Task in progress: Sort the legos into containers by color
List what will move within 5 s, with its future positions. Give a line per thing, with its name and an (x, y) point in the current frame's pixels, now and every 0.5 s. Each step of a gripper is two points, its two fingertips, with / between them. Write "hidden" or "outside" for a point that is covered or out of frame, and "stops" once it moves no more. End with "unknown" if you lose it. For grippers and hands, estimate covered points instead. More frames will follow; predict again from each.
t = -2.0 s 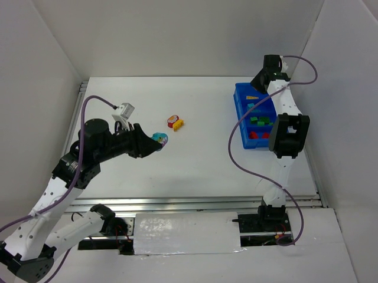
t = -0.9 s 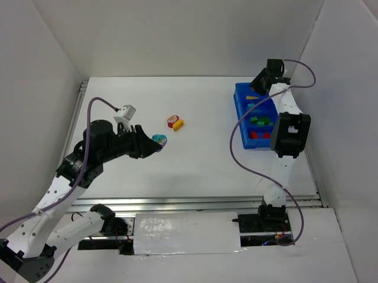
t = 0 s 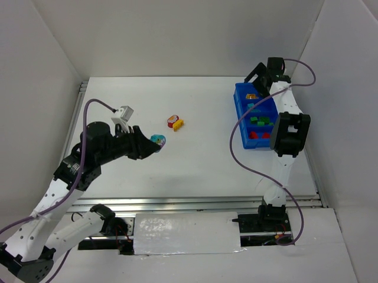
teal rounded printed lego: (157, 142) (169, 137) (180, 137) (193, 140) (210, 127) (245, 103) (264, 98) (270, 108) hidden (270, 108) (270, 108)
robot's left gripper: (154, 145)/(160, 146) (162, 136)/(168, 138) (181, 136)/(185, 143) (184, 139)/(188, 146) (167, 128)/(184, 137) (149, 133)/(168, 134) (144, 141)/(163, 144) (145, 142)/(165, 143) (154, 128)/(172, 123) (163, 127)/(177, 117) (168, 128)/(181, 118)
robot's right gripper: (246, 82)/(258, 94) (208, 96)/(220, 106) (188, 128)/(196, 141) (183, 135)/(187, 142) (195, 123)/(200, 130) (249, 95)/(254, 103) (263, 92)/(268, 100) (261, 84)/(270, 100) (222, 113)/(236, 126) (224, 141)/(237, 151) (224, 150)/(238, 159)

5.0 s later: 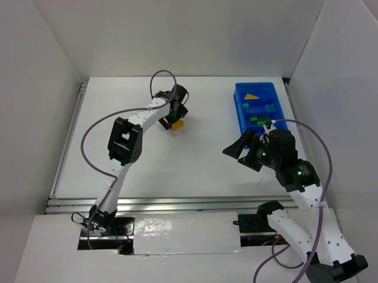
red rounded printed lego: (173, 122) (172, 91) (172, 94) (172, 95) (172, 95) (172, 95) (172, 95) (176, 89) (182, 77) (214, 103) (218, 128)
yellow rectangular lego brick: (178, 125) (203, 146) (194, 151) stops
robot's left gripper: (169, 128)/(181, 117) (174, 130)/(175, 129) (156, 127)/(171, 120) (151, 111)/(167, 107) (160, 96)/(175, 96) (166, 91)/(180, 93) (166, 95)/(180, 98) (169, 95)/(177, 97) (172, 85)/(180, 88) (209, 100)/(215, 109) (210, 119)/(215, 129)
robot's right gripper: (224, 151)/(238, 159) (223, 153)/(237, 161) (222, 147)/(237, 157) (211, 154)/(228, 162) (195, 165)/(214, 172) (215, 171)/(231, 182) (214, 160)/(231, 170) (219, 155)/(235, 166) (231, 136)/(245, 150) (229, 107)/(238, 124) (216, 113)/(223, 129)

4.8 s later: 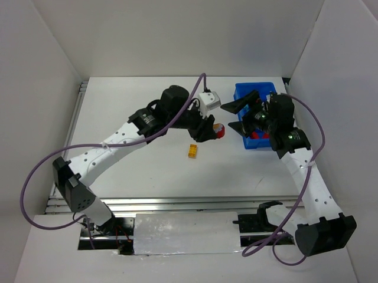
red rounded printed lego: (217, 131) (219, 125) (220, 127) (218, 128) (217, 130) (241, 132) (269, 135) (279, 134) (278, 131) (277, 132) (273, 131)
robot's left gripper: (212, 126)/(217, 136) (213, 120)/(218, 131) (214, 124)/(219, 134) (212, 125)/(217, 135) (213, 127)/(218, 136) (200, 110)/(216, 124) (158, 115)/(178, 118) (144, 117)/(165, 117) (147, 119)/(167, 118) (148, 119)/(168, 118) (146, 126)/(165, 126)
robot's right gripper: (222, 106)/(228, 123) (217, 114)/(223, 129) (219, 114)/(224, 128) (218, 117)/(224, 130) (217, 125)/(219, 129) (233, 124)/(237, 129) (281, 132)/(285, 138) (283, 128)/(287, 135) (282, 126)/(285, 133) (280, 128)/(283, 135) (277, 127)/(280, 133)

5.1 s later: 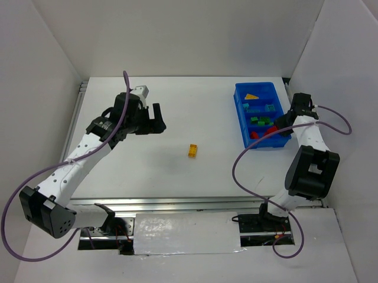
yellow rectangular lego brick: (193, 151) (193, 151) (193, 151) (193, 151) (193, 151) (208, 134) (239, 102) (248, 94) stops
robot's left gripper: (146, 127)/(165, 126) (146, 131)/(165, 130) (141, 136)/(160, 132) (122, 139)/(143, 133) (124, 145)/(144, 139) (125, 144)/(145, 139) (127, 142)/(147, 137) (129, 147)/(148, 143) (129, 147)/(148, 142) (127, 148)/(146, 142) (124, 153)/(143, 146)
robot's right gripper: (276, 127)/(280, 133) (272, 118)/(279, 131) (207, 117)/(221, 124) (185, 149)/(200, 150) (190, 156)/(195, 156) (197, 125)/(203, 126) (246, 84)/(250, 89) (243, 89)/(246, 94) (242, 94)/(245, 99) (243, 93)/(246, 98) (243, 91)/(246, 96)

